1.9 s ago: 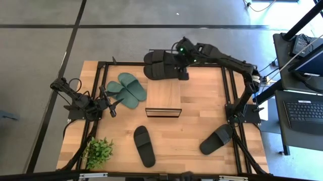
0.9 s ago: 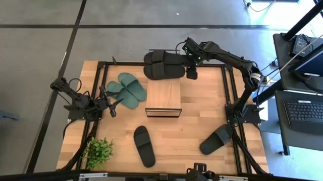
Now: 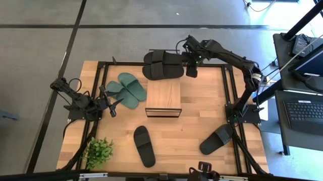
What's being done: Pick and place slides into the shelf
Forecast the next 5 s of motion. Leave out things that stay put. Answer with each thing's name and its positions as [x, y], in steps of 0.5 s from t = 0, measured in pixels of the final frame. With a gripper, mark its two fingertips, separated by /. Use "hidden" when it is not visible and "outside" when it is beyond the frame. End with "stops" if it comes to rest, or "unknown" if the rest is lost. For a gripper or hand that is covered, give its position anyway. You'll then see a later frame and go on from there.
black slide sandal: [217, 139] [217, 139] [217, 139] [217, 139] [217, 139] [217, 139] [217, 139] [217, 138] [208, 128] [200, 98] [198, 81]
robot's right gripper: [188, 69]/[188, 64] [185, 68]/[187, 63] [190, 91]/[193, 86] [202, 114]/[205, 109] [215, 131]/[220, 128] [217, 135]/[221, 132] [218, 135]/[222, 132] [221, 132]/[221, 132] [209, 117]/[210, 117] [203, 88]/[203, 88] [201, 71]/[201, 70]

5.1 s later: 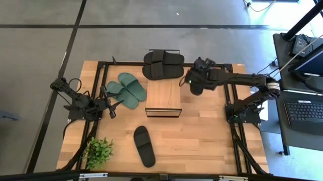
black slide sandal: [197, 78] [197, 78] [195, 80] [196, 85] [196, 88] stops
robot's right gripper: [200, 69]/[200, 68] [194, 69]/[194, 68] [192, 74]/[192, 74] [191, 80]/[191, 80] [192, 83]/[192, 82] [192, 84]/[191, 81] [193, 82]/[192, 76] [194, 87]/[195, 81] [196, 99]/[199, 93] [201, 96]/[207, 93] [199, 96]/[205, 94]

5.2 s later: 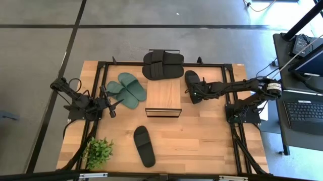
black slide sandal: [194, 86] [194, 86] [194, 86] [194, 86] [194, 86] [193, 87] [191, 87] [188, 84] [184, 81] [181, 78] [179, 75]
robot's right gripper: [200, 96]/[205, 94] [198, 97]/[204, 95] [198, 98]/[204, 96] [198, 97]/[204, 96] [198, 96]/[203, 95] [200, 96]/[202, 95] [199, 93]/[199, 93] [199, 87]/[199, 86] [199, 79]/[199, 79] [196, 78]/[196, 78] [192, 71]/[192, 70]

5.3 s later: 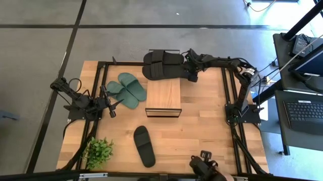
robot's right gripper: [192, 71]/[192, 71] [191, 70]/[191, 69] [191, 70]/[192, 68] [191, 72]/[193, 67] [192, 75]/[194, 70] [196, 72]/[198, 66] [198, 69]/[199, 63] [201, 74]/[202, 68] [197, 75]/[198, 69] [197, 79]/[198, 73] [194, 77]/[194, 71]

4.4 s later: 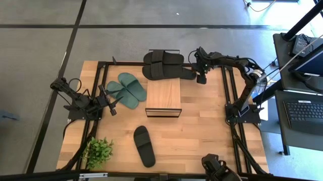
black slide sandal: [180, 73] [177, 72] [175, 72] [173, 72] [171, 72] [168, 72] [167, 72] hidden hidden hidden hidden
robot's right gripper: [198, 79]/[198, 73] [194, 77]/[195, 71] [192, 76]/[192, 71] [189, 76]/[190, 70] [187, 78]/[187, 72] [184, 77]/[185, 71] [183, 77]/[183, 71] [184, 78]/[184, 72] [189, 77]/[191, 71] [195, 71]/[197, 65] [190, 87]/[190, 80]

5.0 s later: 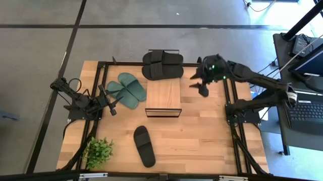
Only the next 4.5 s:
black slide sandal: [144, 146] [144, 146] [144, 146] [144, 146] [144, 146] [144, 146] [145, 146] [145, 145] [146, 144] [154, 146]
robot's right gripper: [190, 87]/[190, 80] [185, 110]/[185, 101] [170, 139]/[167, 130] [156, 150]/[154, 142] [148, 155]/[145, 148] [150, 152]/[148, 145] [148, 143]/[147, 135] [148, 141]/[147, 136] [146, 139]/[146, 138] [148, 141]/[148, 141]

